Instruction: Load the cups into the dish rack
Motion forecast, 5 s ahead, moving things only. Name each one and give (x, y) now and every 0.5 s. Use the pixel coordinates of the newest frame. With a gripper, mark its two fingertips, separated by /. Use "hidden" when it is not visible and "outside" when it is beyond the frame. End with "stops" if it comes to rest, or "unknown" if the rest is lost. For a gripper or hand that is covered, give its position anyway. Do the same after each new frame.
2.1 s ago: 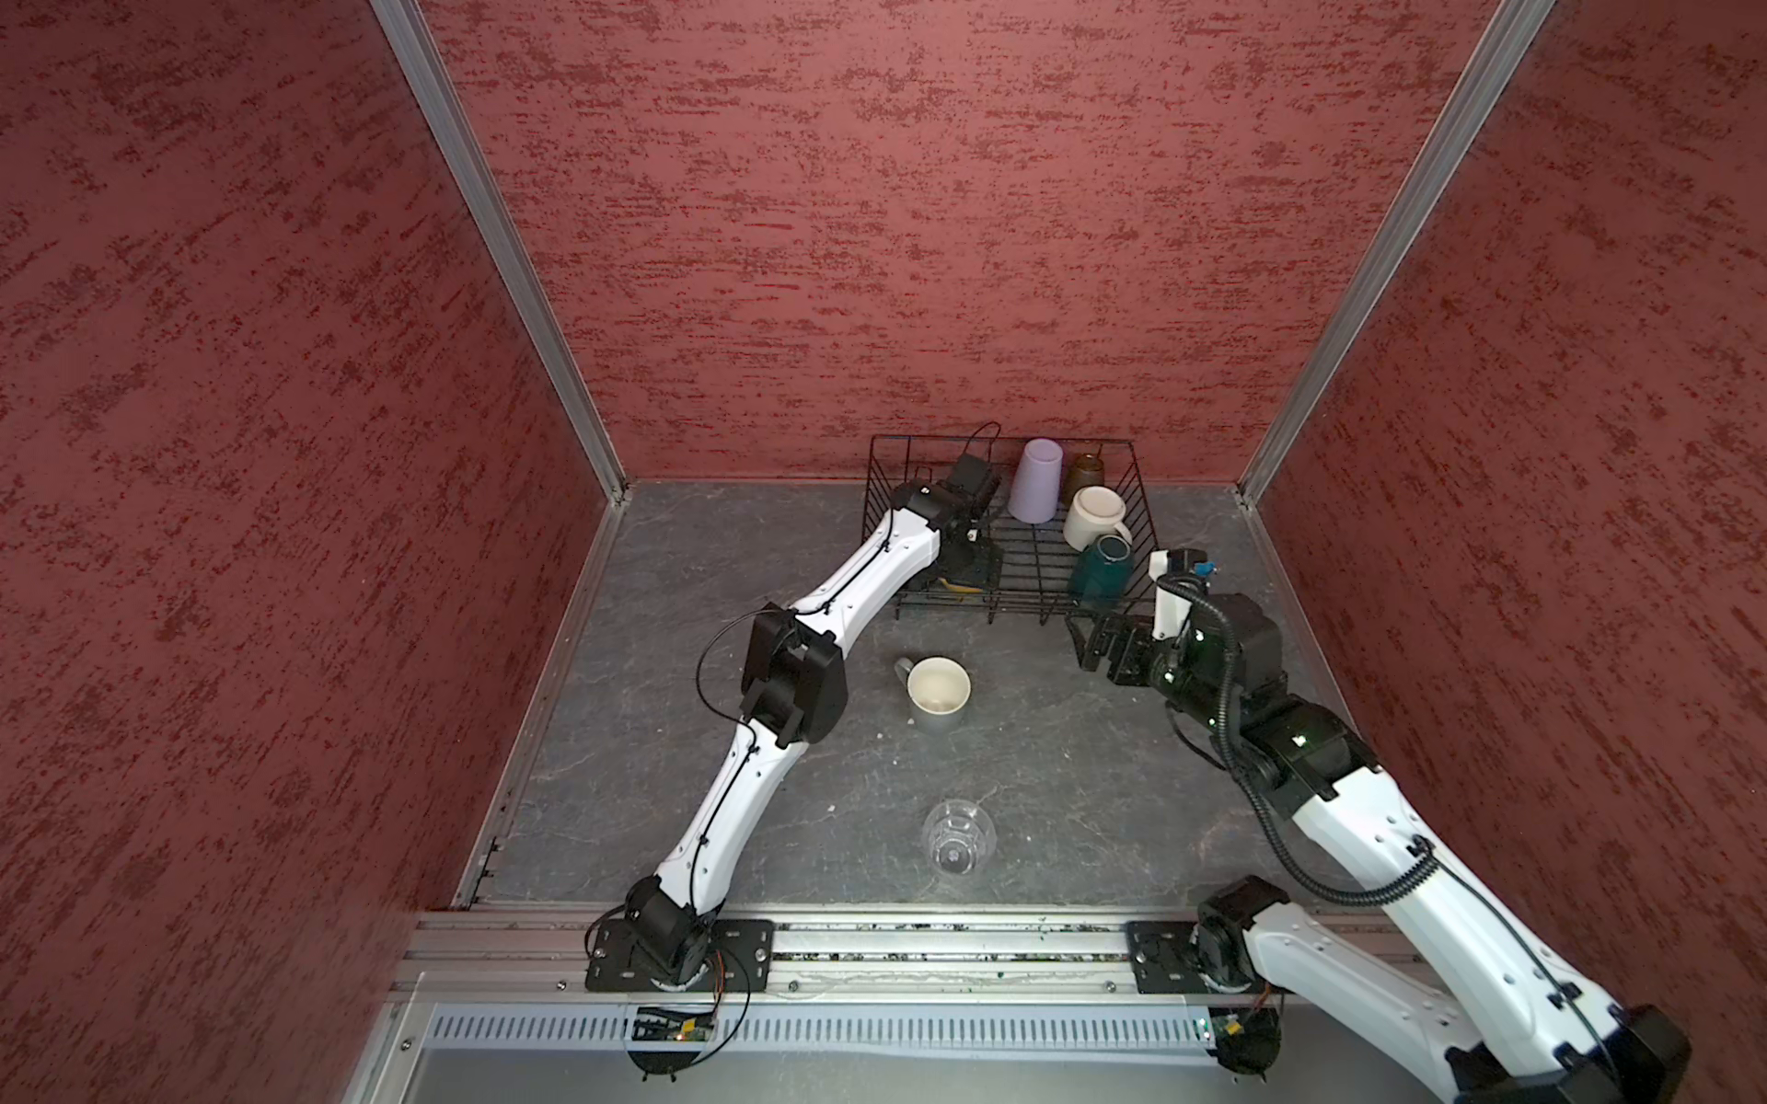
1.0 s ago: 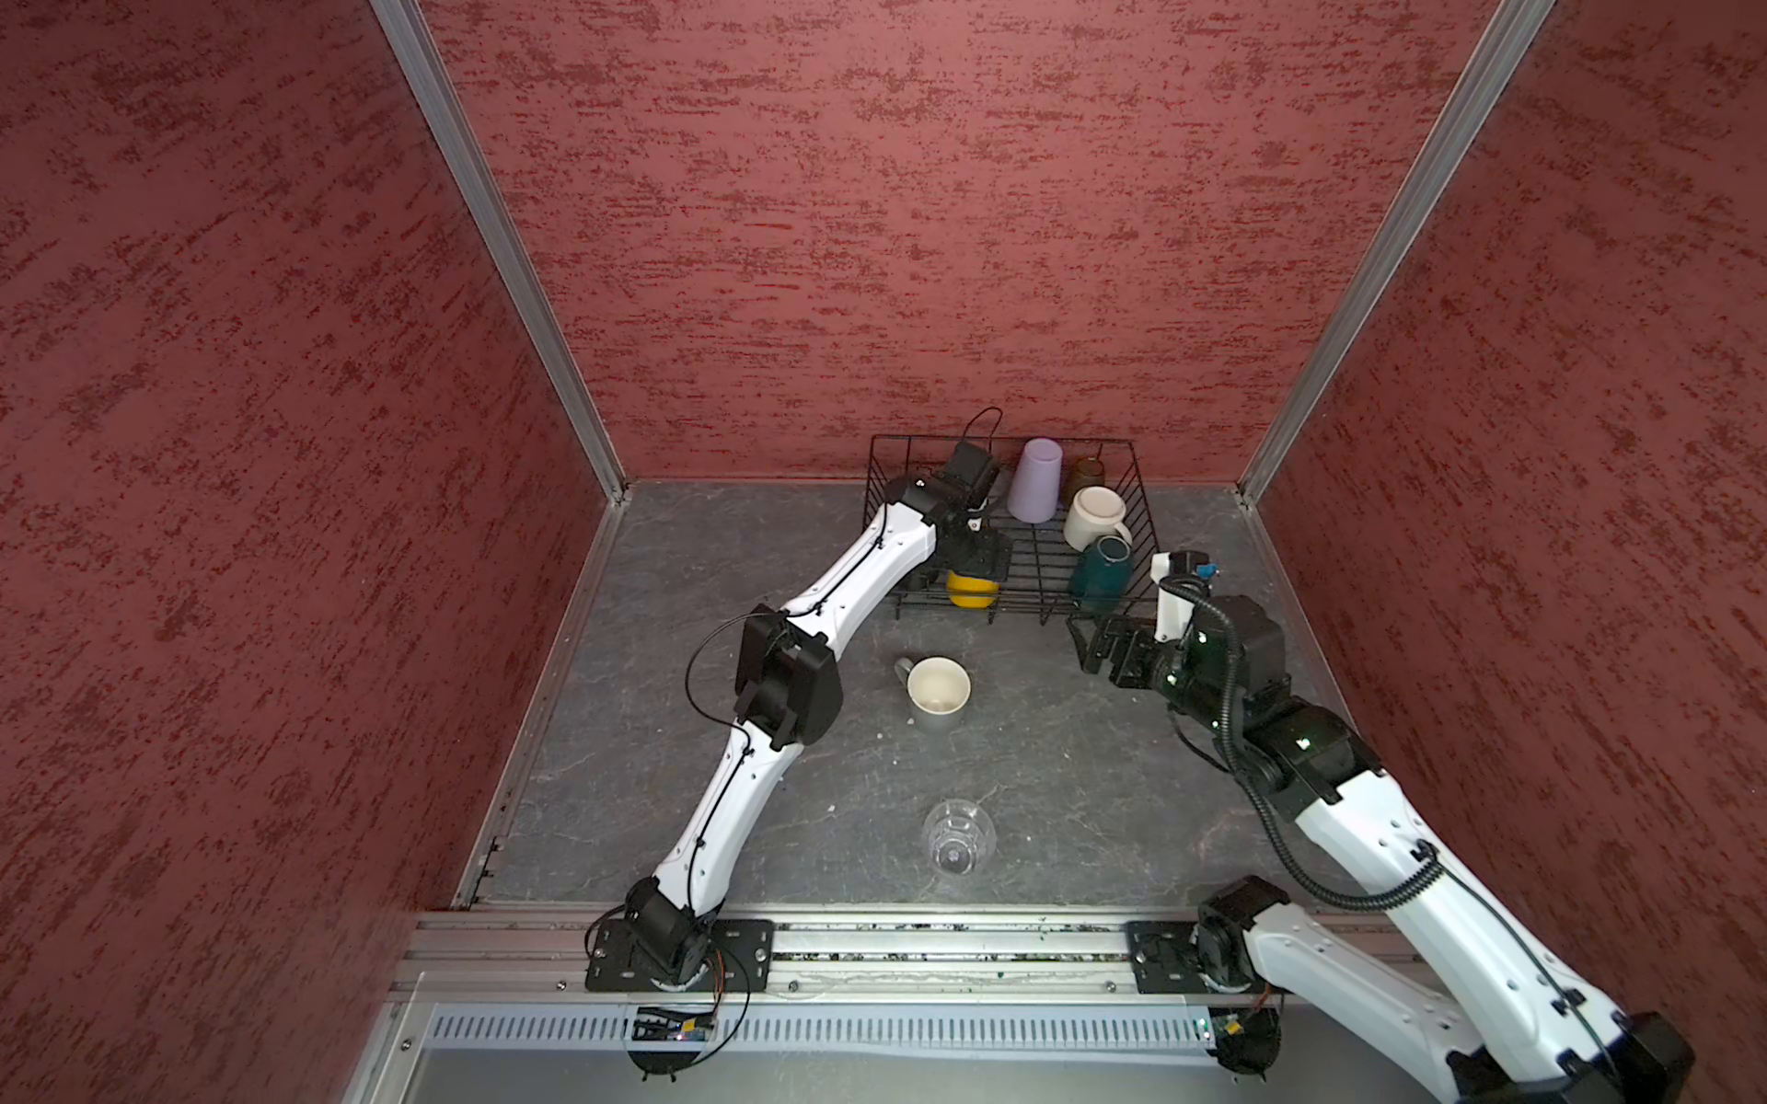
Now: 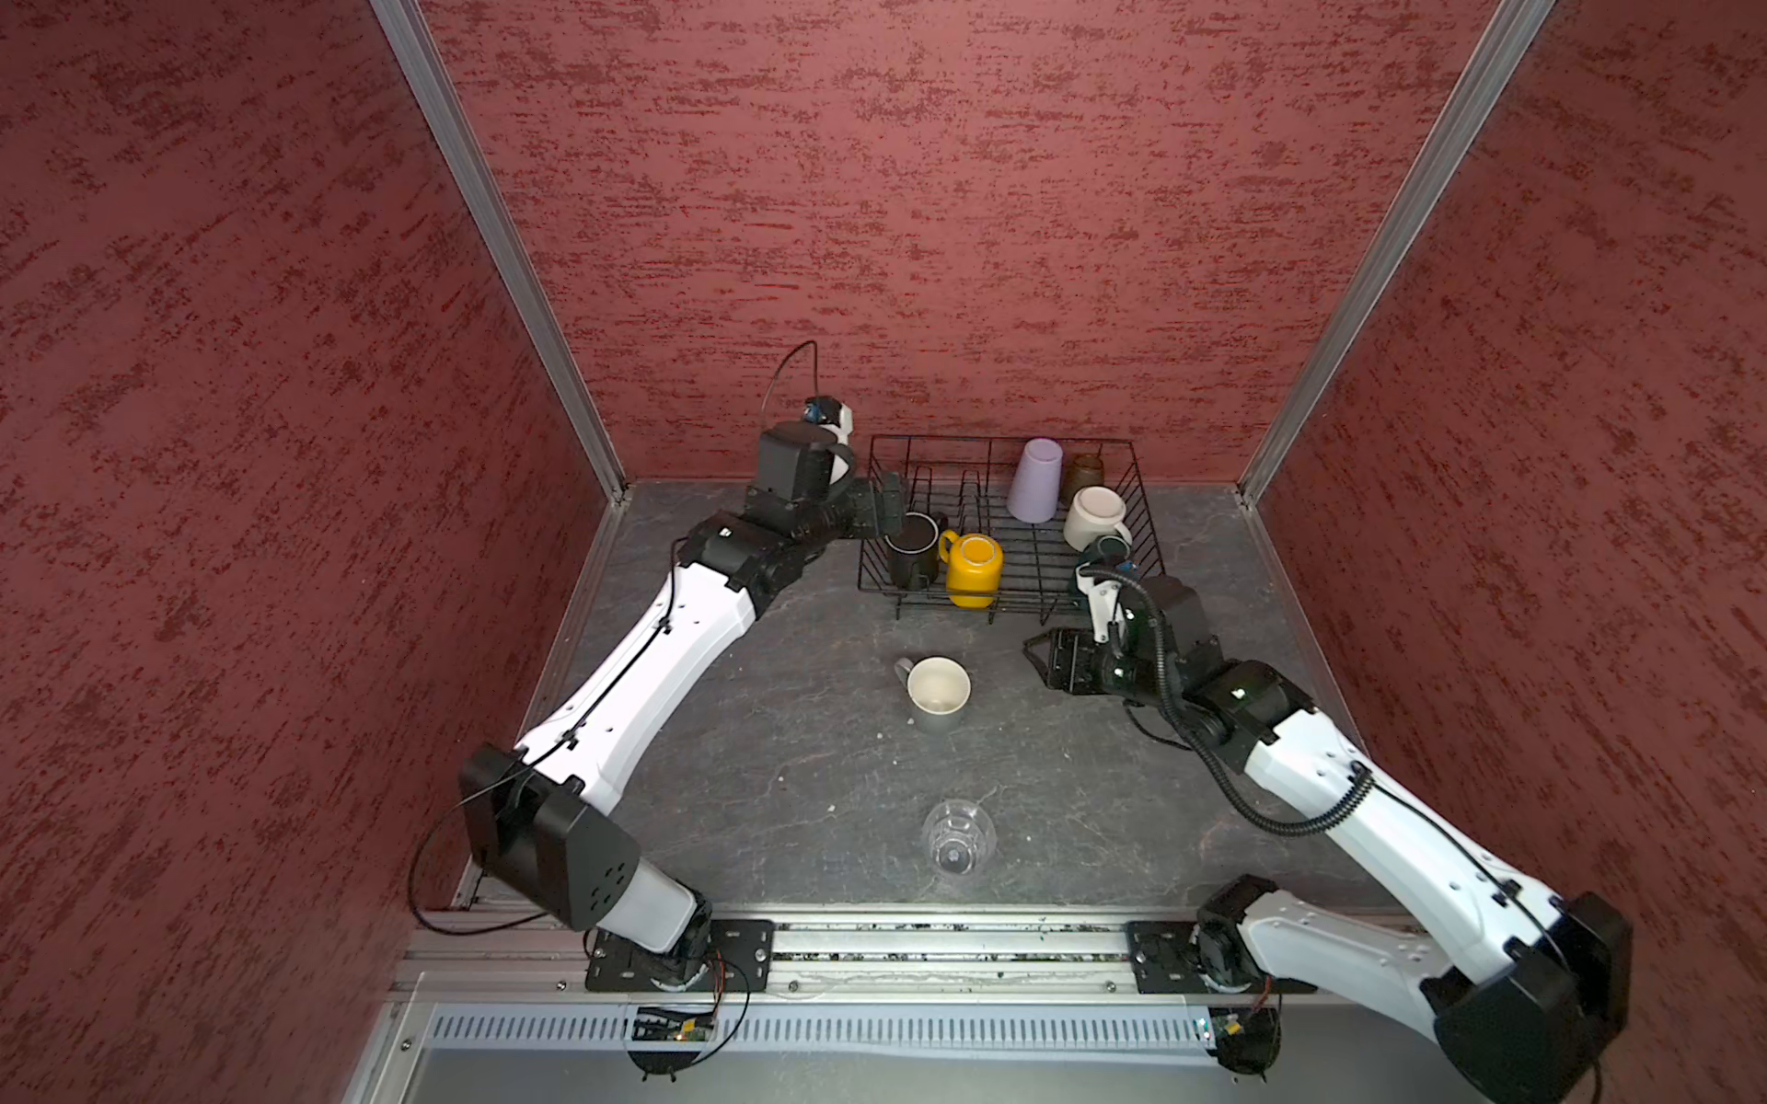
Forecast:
grey mug with cream interior: (936, 690) (936, 690) (936, 690) (936, 690) (937, 690) (938, 690) (939, 688) (931, 682) (928, 653) (934, 608) (956, 554)
robot's left gripper: (840, 489)/(909, 488) (737, 533)/(801, 516) (708, 552)/(766, 528) (703, 557)/(759, 531) (704, 558)/(759, 532) (742, 583)/(794, 560) (749, 592)/(804, 572) (742, 589)/(797, 569) (733, 577)/(784, 559) (765, 533)/(797, 530) (828, 527)/(836, 548)
robot's right gripper: (1022, 649)/(1063, 651) (968, 662)/(1003, 657) (950, 669)/(979, 661) (935, 662)/(960, 652) (927, 670)/(949, 658) (927, 653)/(959, 639) (934, 668)/(962, 655) (943, 672)/(952, 668) (945, 678)/(947, 677) (977, 603)/(979, 603) (989, 562)/(990, 562)

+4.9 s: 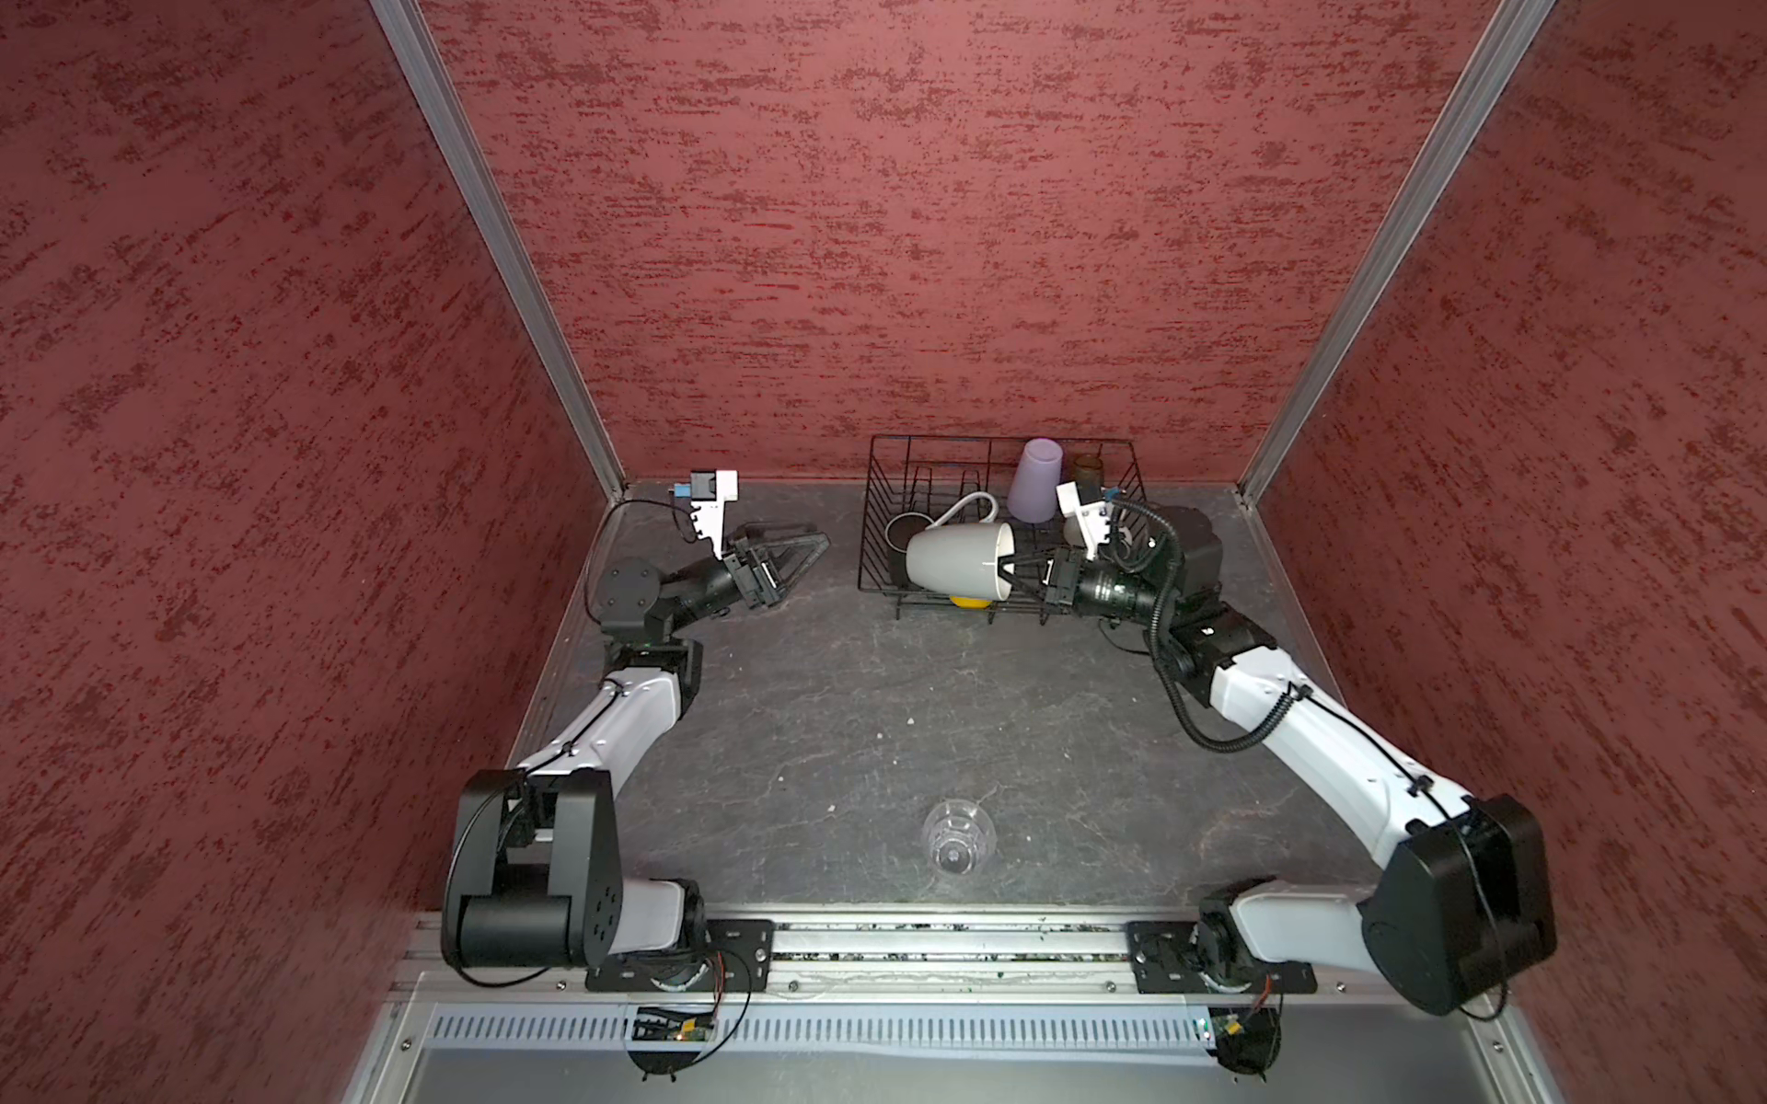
grey mug with cream interior: (958, 555) (947, 552) (930, 559) (924, 557) (920, 553) (910, 538) (906, 490) (901, 473) (904, 472) (906, 479) (910, 486)
robot's left gripper: (815, 525)/(825, 540) (877, 532)/(875, 563) (913, 543)/(904, 583) (929, 553)/(917, 591) (932, 545)/(921, 571) (925, 535)/(916, 550) (902, 492)/(913, 499) (874, 471)/(908, 465) (874, 471)/(919, 469) (879, 478)/(924, 482) (884, 475)/(929, 482)
robot's right gripper: (991, 566)/(992, 567) (979, 560)/(980, 561) (961, 568)/(961, 568) (951, 568)/(951, 568) (948, 562)/(948, 563) (947, 552)/(950, 556) (994, 536)/(1025, 546) (1052, 568)/(1101, 583) (1089, 576)/(1134, 595) (1097, 587)/(1141, 605) (1101, 606)/(1144, 625)

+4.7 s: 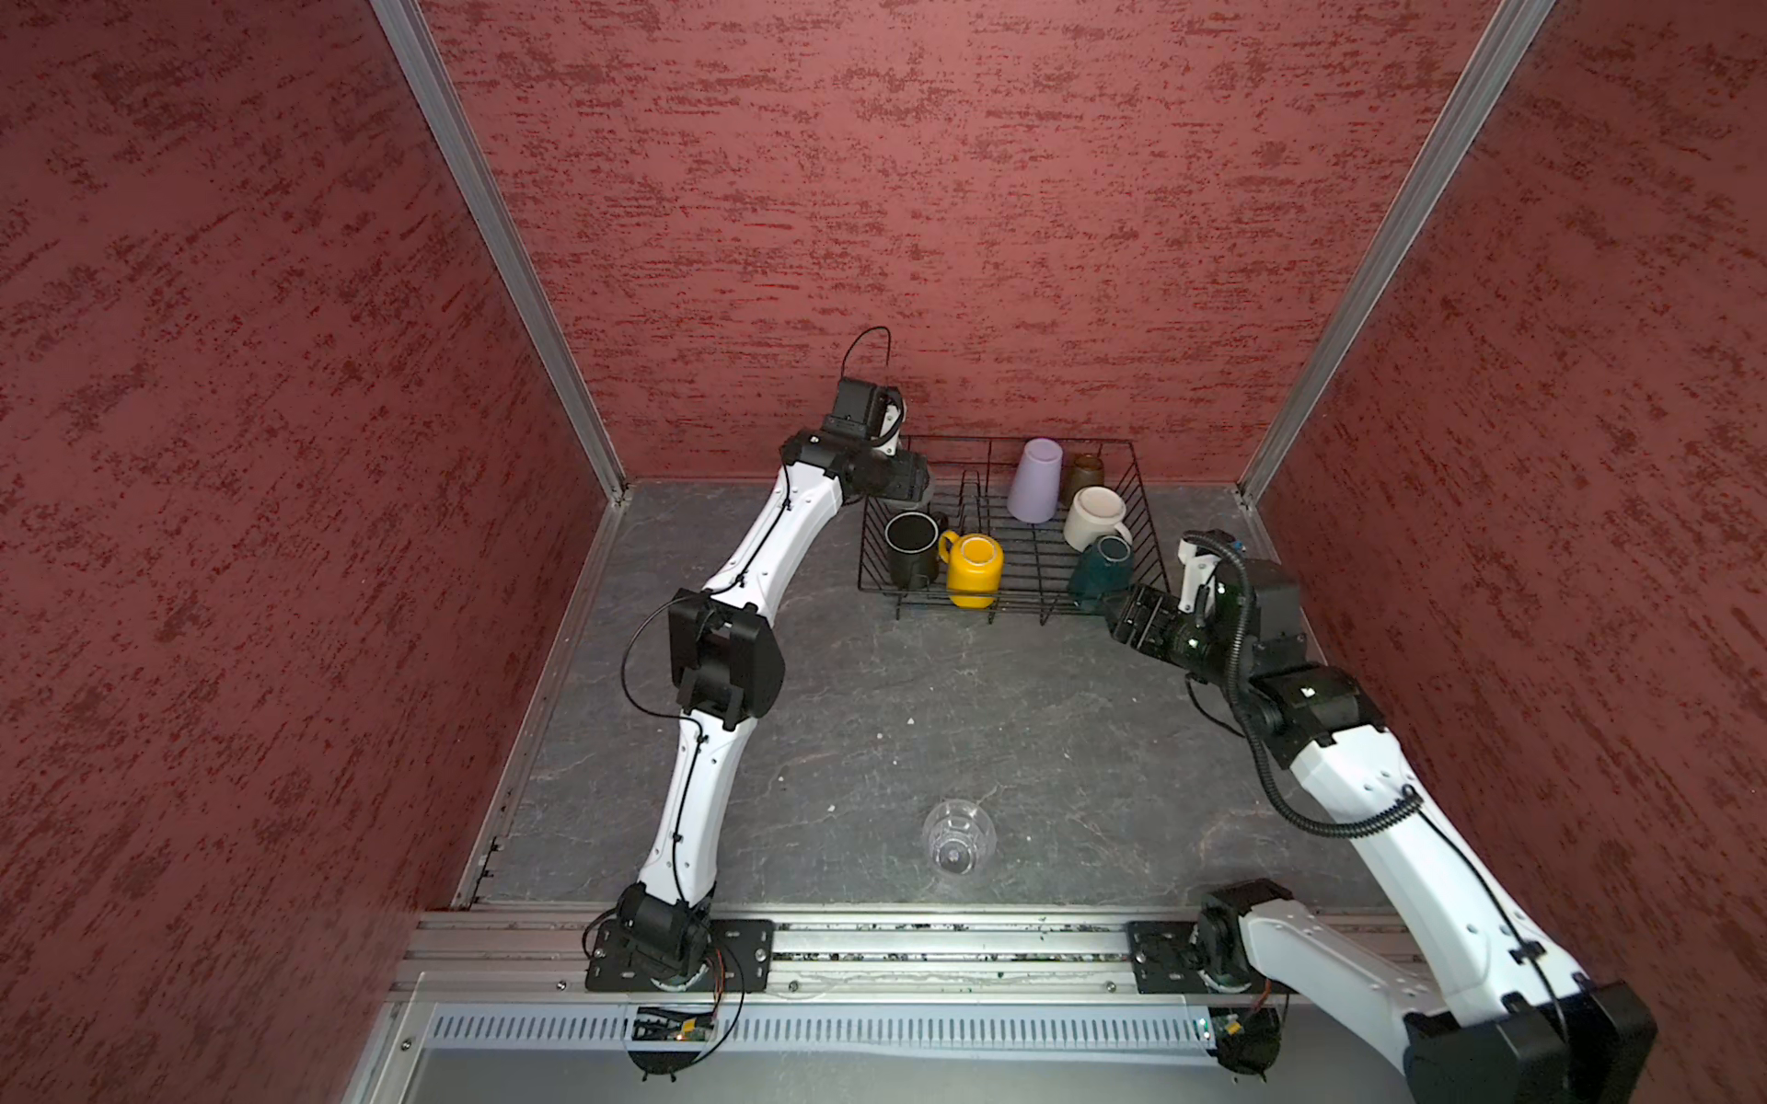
robot's left gripper: (880, 474)/(926, 480) (885, 475)/(930, 483) (895, 481)/(938, 491) (895, 483)/(938, 495) (896, 488)/(939, 501) (901, 489)/(952, 505) (880, 452)/(938, 463) (827, 521)/(884, 521) (832, 760)/(890, 773) (879, 816)/(936, 832) (901, 830)/(947, 846)
robot's right gripper: (1099, 597)/(1142, 615) (1101, 607)/(1144, 626) (1098, 616)/(1139, 636) (1094, 619)/(1134, 639) (1089, 619)/(1129, 640) (1089, 619)/(1128, 639) (1088, 627)/(1126, 645) stops

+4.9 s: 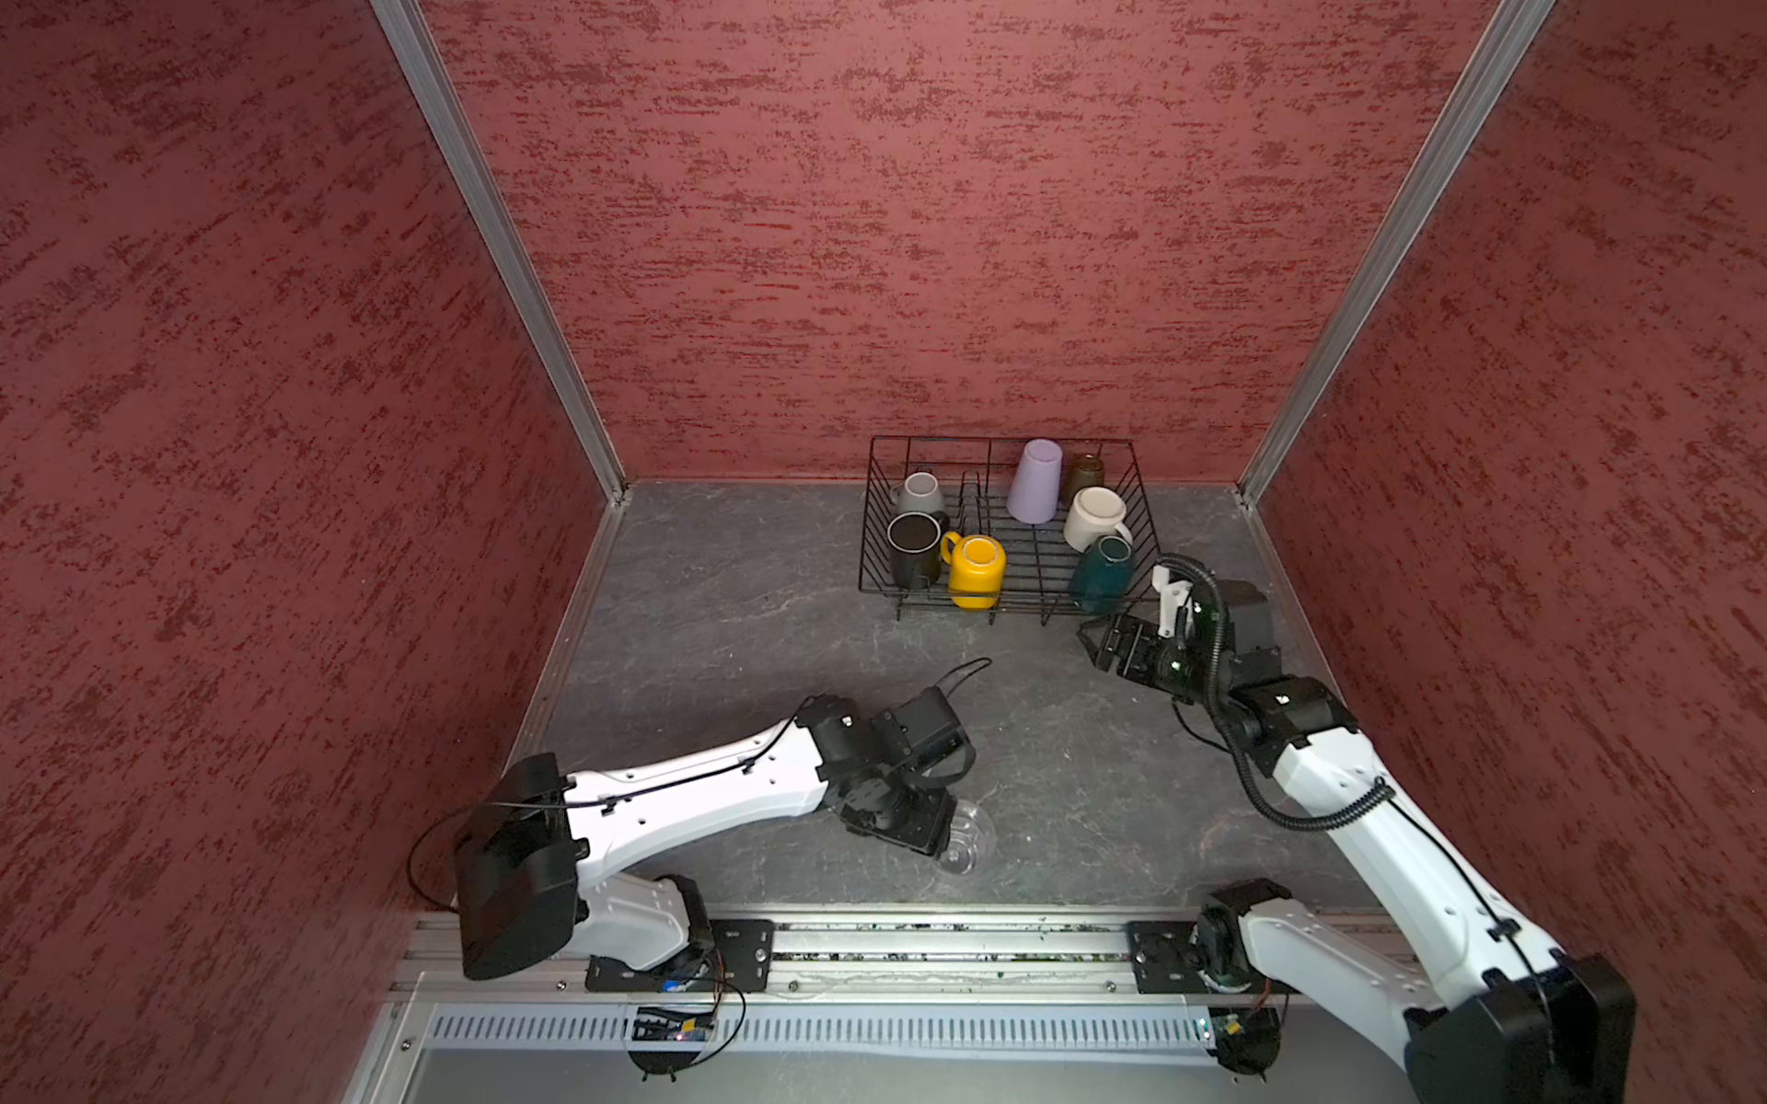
clear glass tumbler: (958, 836) (960, 836) (940, 744) (929, 648) (928, 560) (926, 561) (930, 569) (935, 576) stops
robot's left gripper: (897, 831)/(945, 847) (927, 837)/(942, 842) (908, 790)/(912, 791) (900, 612)/(901, 611) (917, 567)/(917, 566) (918, 567)/(918, 566) (922, 579)/(922, 578) (929, 589)/(929, 588) stops
robot's right gripper: (1076, 631)/(1125, 648) (1077, 630)/(1126, 647) (1073, 624)/(1119, 640) (1051, 598)/(1079, 608) (1012, 607)/(1028, 606) (996, 596)/(1009, 585) (983, 585)/(989, 570) (979, 582)/(979, 565) (956, 585)/(957, 569) (940, 584)/(945, 573) (936, 585)/(941, 574)

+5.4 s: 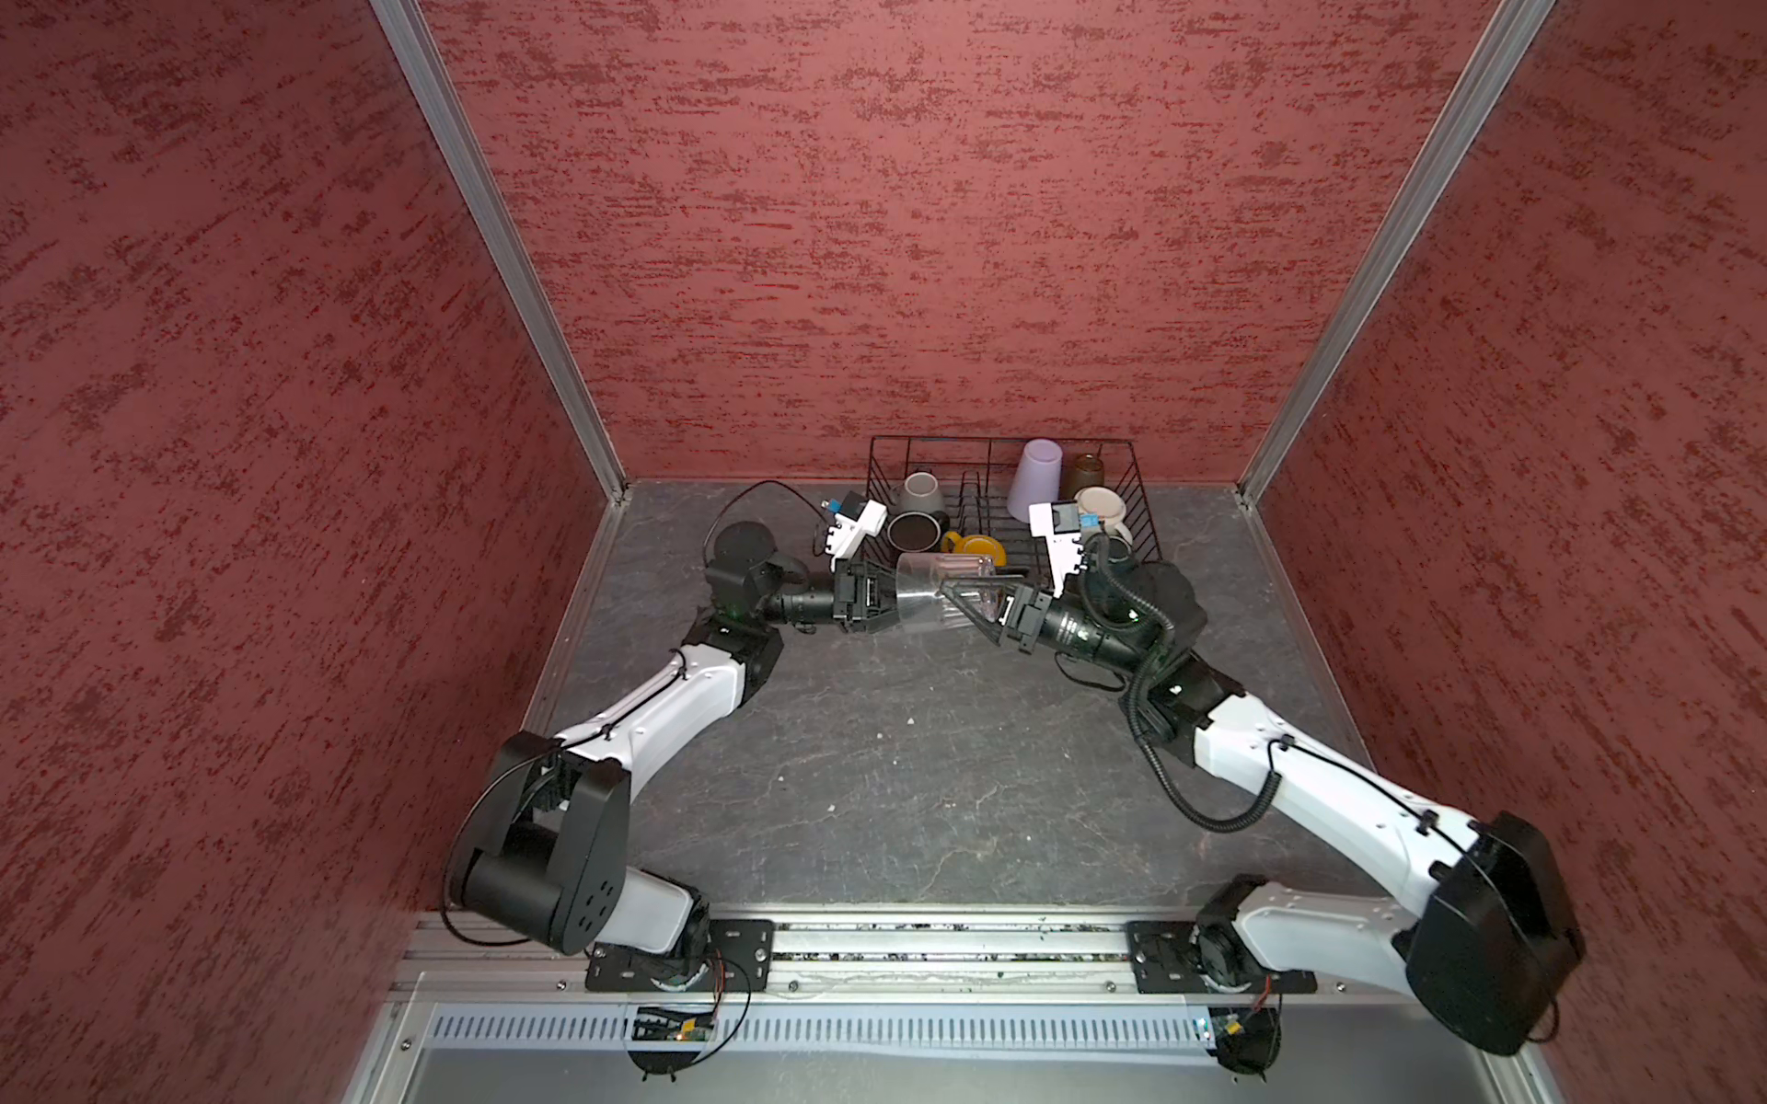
clear glass tumbler: (941, 588) (1020, 537) (1046, 509) (1044, 483) (1035, 519) (1035, 544) stops
robot's left gripper: (932, 601)/(933, 594) (881, 580)/(890, 571) (725, 527)/(785, 539) (692, 558)/(763, 563) (693, 565)/(764, 570) (692, 565)/(763, 569) (691, 565)/(763, 569) (691, 565)/(763, 569) (696, 572)/(764, 568) (701, 601)/(770, 600) (689, 618)/(755, 614)
robot's right gripper: (944, 583)/(955, 574) (1019, 534)/(1046, 530) (1034, 508)/(1085, 510) (1036, 452)/(1086, 453) (1019, 496)/(1063, 493) (1020, 531)/(1062, 528) (1018, 532)/(1062, 529) (1024, 490)/(1086, 489) (1126, 547)/(1191, 557) (1163, 615)/(1227, 635) (1157, 631)/(1221, 643)

